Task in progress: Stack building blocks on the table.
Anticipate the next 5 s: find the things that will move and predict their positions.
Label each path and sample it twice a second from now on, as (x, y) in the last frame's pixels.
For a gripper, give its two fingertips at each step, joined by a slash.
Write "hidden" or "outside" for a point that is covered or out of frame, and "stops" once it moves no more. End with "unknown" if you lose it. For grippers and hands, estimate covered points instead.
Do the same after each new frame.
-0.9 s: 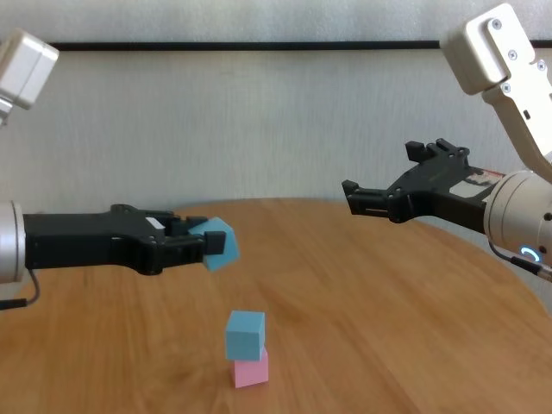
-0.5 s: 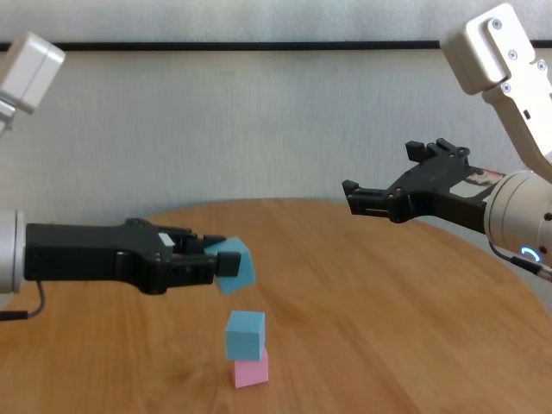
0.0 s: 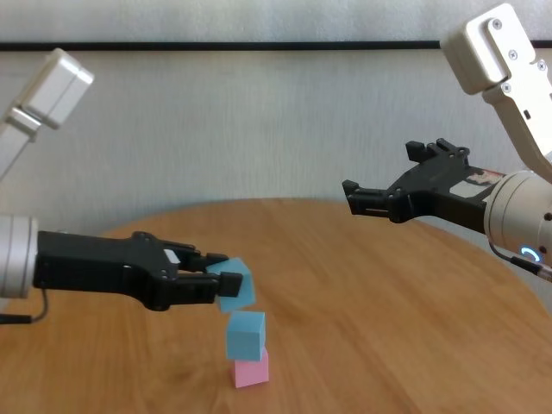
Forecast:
light blue cube: (231, 285) (246, 289) (246, 294) (246, 299) (246, 303) stops
robot's left gripper: (233, 255)/(244, 269) (245, 262)/(256, 277) (248, 269)/(259, 284) (246, 273)/(258, 288) (245, 275)/(256, 289) (244, 274)/(256, 290) (243, 271)/(260, 294) (233, 254)/(260, 285) (197, 193)/(233, 217) (168, 158)/(210, 176) (175, 164)/(216, 183)

